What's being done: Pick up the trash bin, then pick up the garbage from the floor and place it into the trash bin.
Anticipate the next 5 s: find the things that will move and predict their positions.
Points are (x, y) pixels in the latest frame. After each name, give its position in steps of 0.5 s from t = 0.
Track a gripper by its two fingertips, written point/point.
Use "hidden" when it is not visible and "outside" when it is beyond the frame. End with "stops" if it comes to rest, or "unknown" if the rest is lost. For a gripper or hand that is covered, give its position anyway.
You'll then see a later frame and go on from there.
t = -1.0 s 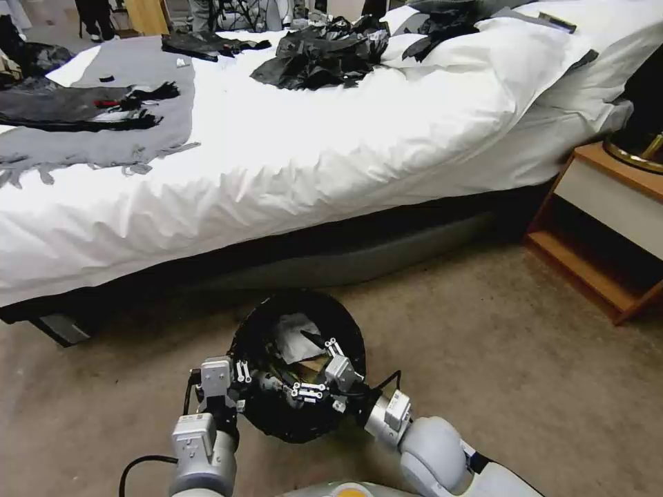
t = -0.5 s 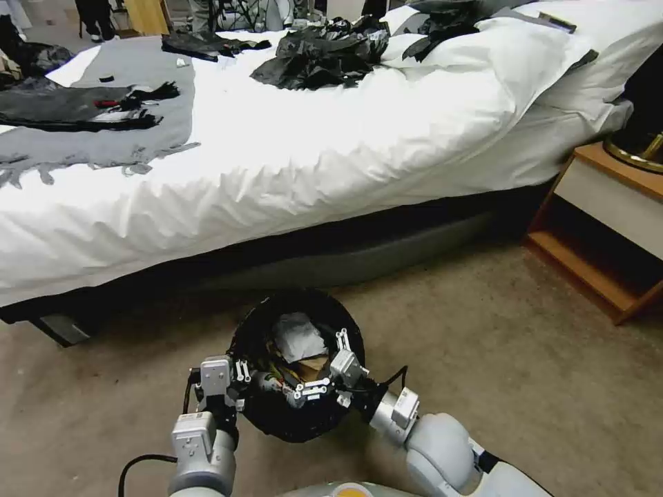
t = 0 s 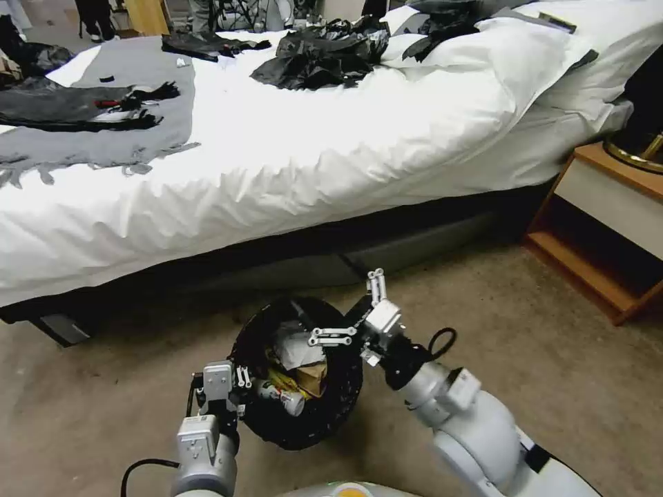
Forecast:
trash bin with black liner: (296, 373) (290, 372) (287, 368) (286, 362) (284, 358) stops
white drink bottle: (281, 397) (276, 396) (273, 392) (271, 387) (269, 382) stops
crumpled white paper: (297, 345) (292, 343) (290, 339) (289, 333) (289, 329) stops
brown paper bag: (310, 377) (305, 375) (303, 371) (302, 365) (302, 361) stops
yellow snack wrapper: (282, 378) (275, 375) (271, 370) (268, 364) (264, 358) stops
robot's left gripper: (238, 347)/(238, 347) (229, 348)/(229, 348) (228, 345)/(228, 345) (226, 339)/(226, 339) stops
robot's right gripper: (339, 254)/(290, 298) (426, 250)/(370, 269) (456, 255)/(400, 265) (466, 248)/(410, 255) (468, 244)/(411, 252) (467, 243)/(409, 252) (463, 244)/(406, 254) stops

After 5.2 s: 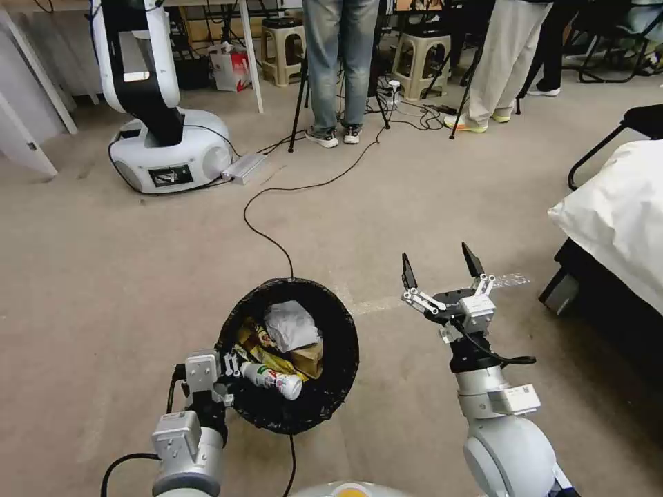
trash bin with black liner: (287, 356) (312, 370) (330, 369) (348, 368) (354, 363) (352, 356) (350, 351) stops
white drink bottle: (271, 380) (300, 398) (323, 398) (345, 399) (353, 395) (351, 388) (350, 383) hidden hidden hidden hidden
crumpled white paper: (291, 325) (316, 340) (336, 340) (356, 340) (361, 337) (358, 334) (352, 331) (346, 330) stops
brown paper bag: (307, 358) (333, 372) (351, 369) (370, 366) (375, 361) (372, 355) (366, 350) (357, 349) stops
yellow snack wrapper: (267, 354) (295, 371) (319, 372) (342, 373) (350, 371) (348, 366) (345, 363) (340, 363) stops
robot's left gripper: (227, 333)/(227, 333) (254, 348)/(254, 348) (289, 363)/(289, 363) (299, 353)/(300, 353) (306, 335)/(306, 335) (304, 334)/(304, 334) (302, 334)/(305, 333) (301, 329)/(308, 327) (301, 326)/(310, 323) (272, 335)/(303, 328) (224, 312)/(273, 301)
robot's right gripper: (463, 246)/(405, 257) (482, 236)/(422, 245) (485, 224)/(423, 234) (468, 223)/(406, 239) (460, 224)/(397, 247) (458, 225)/(395, 250) (452, 228)/(391, 254) (447, 232)/(385, 260) (443, 236)/(382, 265) (437, 237)/(376, 267) (432, 239)/(372, 269)

